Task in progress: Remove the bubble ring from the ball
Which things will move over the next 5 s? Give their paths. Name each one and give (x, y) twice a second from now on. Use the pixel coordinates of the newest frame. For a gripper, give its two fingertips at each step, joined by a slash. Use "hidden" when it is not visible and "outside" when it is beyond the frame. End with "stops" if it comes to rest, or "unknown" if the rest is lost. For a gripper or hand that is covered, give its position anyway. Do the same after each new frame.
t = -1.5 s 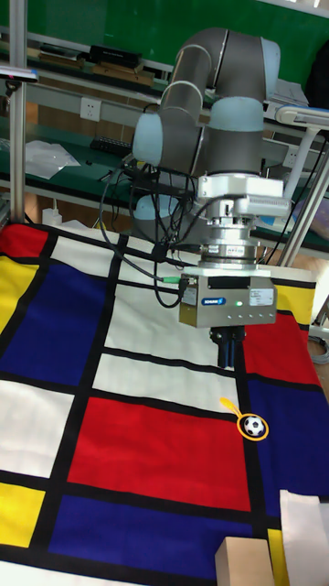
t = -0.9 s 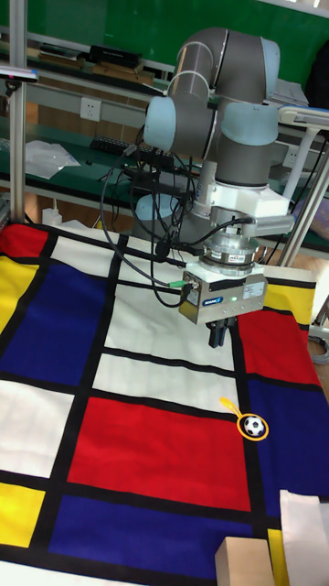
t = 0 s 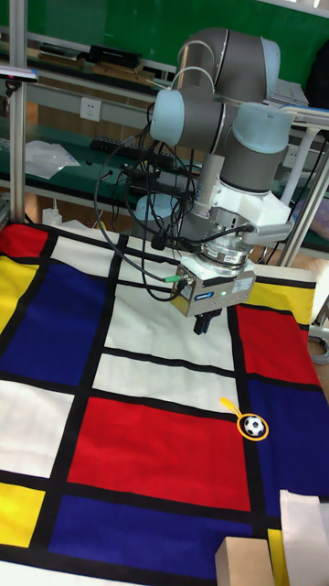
black two-finger gripper: (198, 334)/(204, 333) (207, 349)/(213, 347) (215, 364)/(221, 362) (224, 378)/(230, 376) (228, 390)/(235, 387) (233, 401)/(240, 398) (236, 409)/(244, 407) (234, 407)/(244, 404) (232, 404)/(241, 401) (233, 406)/(243, 403) (233, 408)/(244, 405)

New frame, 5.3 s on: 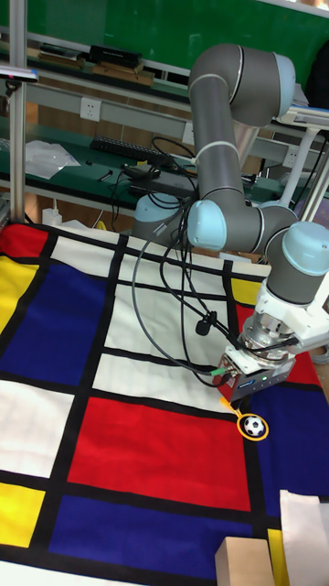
black two-finger gripper: (234, 409)/(245, 406) (233, 411)/(244, 407) (232, 412)/(243, 408) (231, 413)/(242, 409) (230, 414)/(241, 410) (231, 414)/(240, 410) (231, 413)/(239, 410) (232, 413)/(238, 410) (232, 412)/(239, 410) (234, 412)/(241, 409) (237, 411)/(243, 408)

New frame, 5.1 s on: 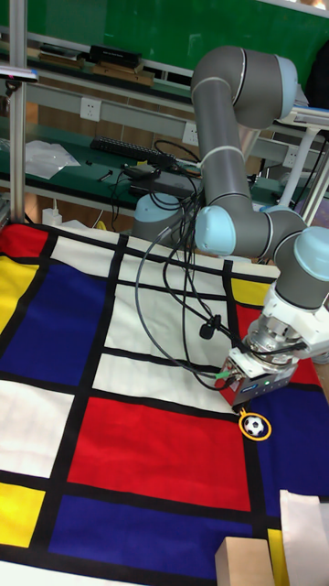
yellow bubble ring: (249, 418) (259, 415) (268, 412) (279, 407) (289, 402) (290, 395) (290, 388) (287, 380) (270, 370) (261, 371) (251, 372)
black two-finger gripper: (237, 411)/(244, 408) (246, 407)/(253, 404) (256, 403)/(263, 400) (267, 399)/(274, 396) (278, 394)/(285, 392) (278, 387)/(285, 385) (278, 380)/(286, 378) (275, 372)/(283, 371) (259, 363)/(267, 363) (251, 364)/(258, 363) (242, 364)/(250, 364)

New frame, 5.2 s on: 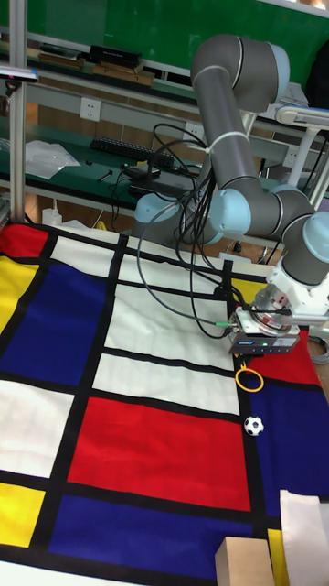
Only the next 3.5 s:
black two-finger gripper: (239, 365)/(246, 364) (240, 366)/(249, 365) (241, 367)/(252, 367) (242, 369)/(254, 368) (239, 373)/(252, 372) (227, 372)/(239, 371) (211, 369)/(224, 367) (195, 366)/(208, 364)

